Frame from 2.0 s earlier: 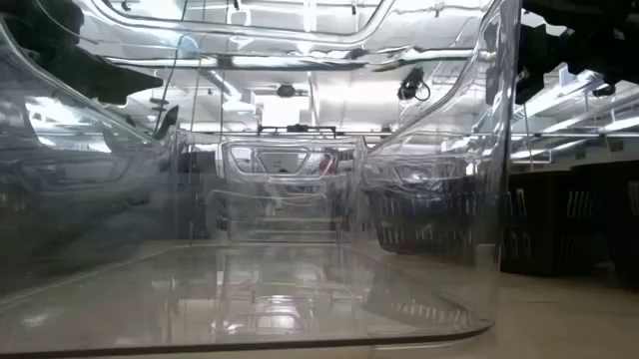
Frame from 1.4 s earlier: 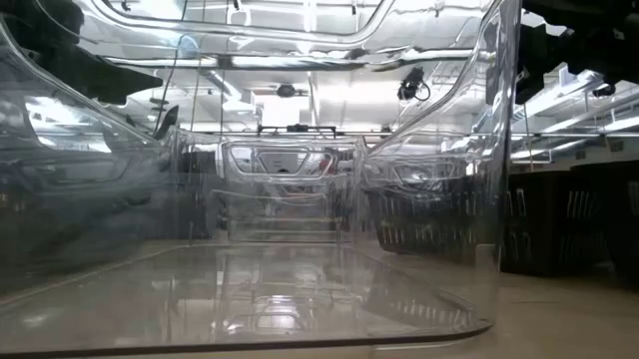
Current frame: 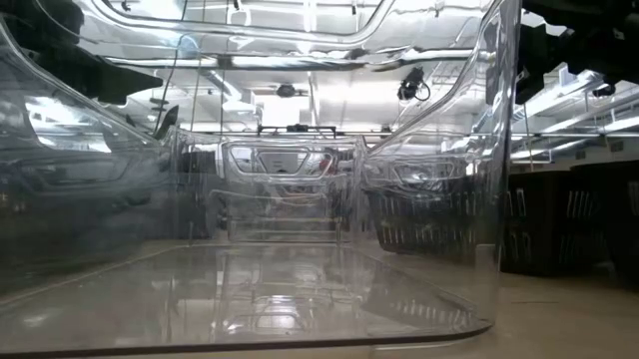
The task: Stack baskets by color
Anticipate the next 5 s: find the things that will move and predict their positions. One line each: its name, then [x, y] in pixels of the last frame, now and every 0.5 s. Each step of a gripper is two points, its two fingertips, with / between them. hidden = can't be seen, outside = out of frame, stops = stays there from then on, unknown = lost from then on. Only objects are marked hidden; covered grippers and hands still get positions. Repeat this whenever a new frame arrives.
robot's right gripper: outside/[489, 21] outside/[489, 21] outside/[489, 21] outside/[490, 16] outside/[490, 15] outside outside/[391, 2] [361, 21]/[363, 38] [354, 90]/[360, 99] [250, 87]/[258, 94] [204, 121]/[209, 121]

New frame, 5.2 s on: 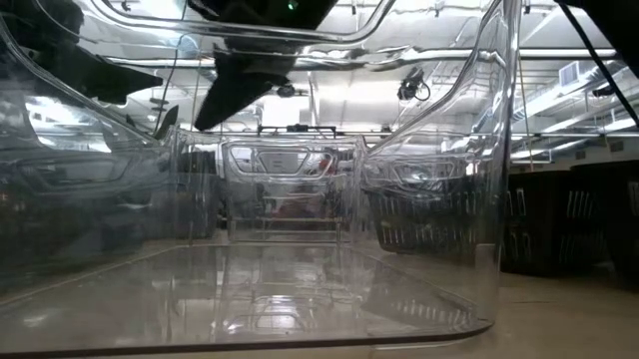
clear plastic bin: [255, 184] [255, 184] [260, 183] [266, 182] [270, 179] [259, 164] [249, 148] [249, 122] [268, 62] [281, 30] [289, 40]
robot's right gripper: [202, 129]/[207, 128] [227, 156]/[228, 155] [248, 163]/[248, 164] [251, 164]/[251, 165] [264, 171]/[264, 171] [268, 174]/[268, 174] [265, 116]/[265, 116] [269, 89]/[269, 89] [283, 37]/[283, 37] [299, 32]/[299, 32] [304, 57]/[304, 57]

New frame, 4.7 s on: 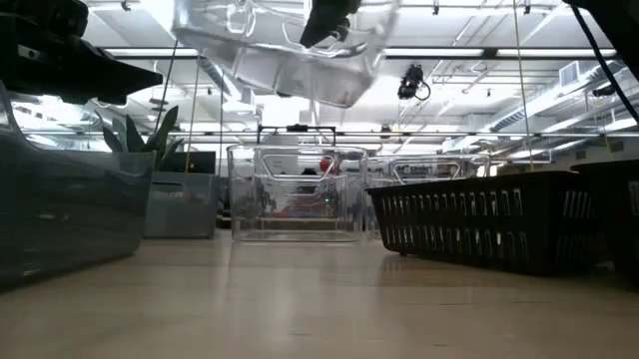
clear plastic bin: [287, 30] [288, 50] [285, 77] [295, 100] [305, 124] [316, 131] [328, 137] [333, 148] [332, 163] stops
clear plastic bin: [297, 193] [297, 193] [297, 193] [297, 193] [297, 193] [310, 191] [323, 189] [330, 187] stops
clear plastic bin: [424, 196] [424, 196] [424, 196] [424, 196] [424, 196] [432, 196] [440, 196] stops
black slotted basket: [491, 221] [491, 221] [491, 221] [491, 221] [491, 221] [498, 222] [505, 222] [513, 222] stops
black slotted basket: [619, 219] [619, 219] [619, 219] [619, 219] [619, 219] [624, 218] [629, 216] [633, 215] stops
robot's right gripper: [301, 44]/[301, 44] [309, 70]/[309, 70] [307, 87]/[307, 87] [317, 110]/[317, 110] [317, 110]/[317, 110] [321, 110]/[321, 110] [316, 105]/[316, 105] [310, 143]/[310, 144] [328, 130]/[328, 132] [361, 149]/[364, 150] [376, 153]/[379, 154]

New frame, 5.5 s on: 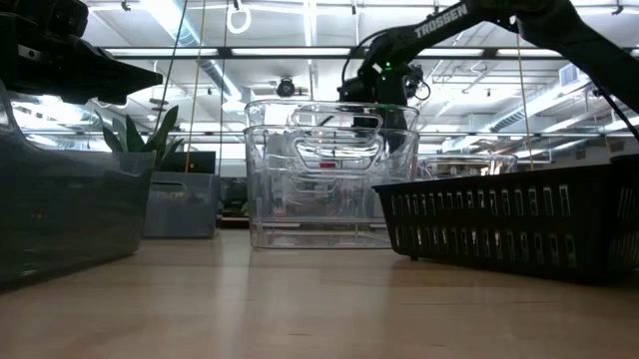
clear plastic bin: [332, 166] [332, 166] [330, 165] [322, 164] [318, 164] [311, 163] [307, 163] [307, 163] [307, 163] [307, 163] [314, 162]
clear plastic bin: [330, 187] [330, 187] [329, 187] [322, 186] [318, 186] [310, 186] [306, 185] [306, 185] [306, 185] [306, 185] [313, 185]
clear plastic bin: [444, 196] [444, 196] [441, 196] [429, 195] [416, 187] [397, 160] [381, 103] [365, 61] [310, 50] [318, 48] [333, 58]
robot's right gripper: [400, 180]/[401, 181] [412, 198]/[412, 196] [409, 199]/[409, 199] [411, 188]/[411, 188] [405, 156]/[405, 156] [385, 125]/[385, 125] [391, 74]/[391, 74] [355, 42]/[355, 42] [324, 27]/[324, 27] [326, 23]/[326, 23] [331, 48]/[331, 48]

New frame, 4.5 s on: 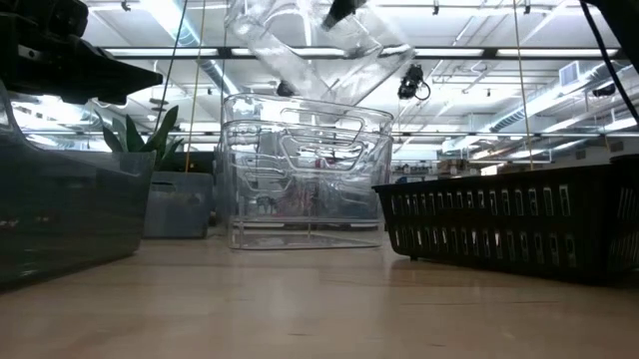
clear plastic bin: [307, 163] [314, 162] [322, 161] [330, 160] [339, 159] [348, 158] [362, 158] [379, 160] [388, 160] [398, 159] [404, 159]
clear plastic bin: [306, 185] [313, 185] [321, 185] [329, 185] [338, 185] [347, 185] [361, 185] [378, 186] [387, 186] [397, 186] [403, 185]
clear plastic bin: [318, 48] [333, 58] [348, 68] [360, 77] [363, 84] [365, 91] [372, 99] [381, 108] [395, 103] [410, 100] [413, 108]
black slotted basket: [515, 222] [516, 222] [516, 222] [518, 222] [525, 223] [533, 223] [540, 224] [547, 224] [550, 224] [555, 224] [559, 224]
robot's right gripper: [326, 23]/[326, 23] [331, 48]/[331, 48] [344, 64]/[344, 64] [353, 71]/[353, 71] [343, 90]/[343, 90] [337, 92]/[337, 92] [342, 84]/[342, 84] [341, 79]/[341, 79] [345, 64]/[344, 64] [348, 85]/[347, 85] [341, 94]/[336, 93]

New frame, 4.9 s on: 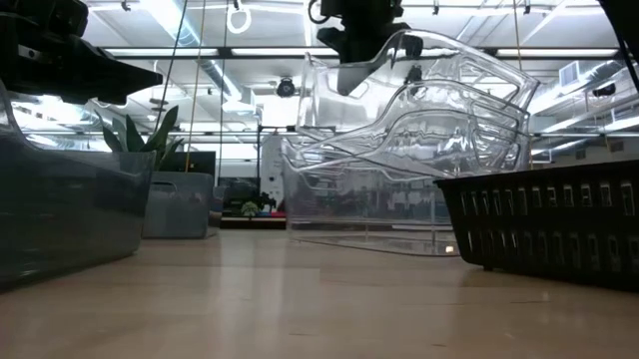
clear plastic bin: [404, 159] [404, 159] [403, 160] [395, 163] [390, 165] stops
clear plastic bin: [403, 185] [403, 185] [402, 186] [394, 188] [390, 189] stops
clear plastic bin: [415, 104] [402, 126] [394, 136] [387, 140] [382, 142] stops
robot's left gripper: [160, 81]/[158, 81] [160, 81]/[158, 81] [160, 81]/[158, 81] [160, 81]/[158, 81] [160, 81]/[158, 81] [160, 81]/[158, 81] [160, 75]/[158, 74] [162, 64]/[161, 62] [207, 63]/[207, 62] [223, 86]/[222, 78] [222, 85]/[220, 76]
robot's right gripper: [342, 95]/[340, 94] [322, 81]/[314, 79] [326, 83]/[319, 80] [318, 87]/[313, 86] [320, 89]/[317, 90] [319, 79]/[315, 81] [345, 29]/[340, 36] [377, 47]/[372, 57] [411, 88]/[413, 92] [402, 101]/[409, 105] [390, 134]/[401, 137]

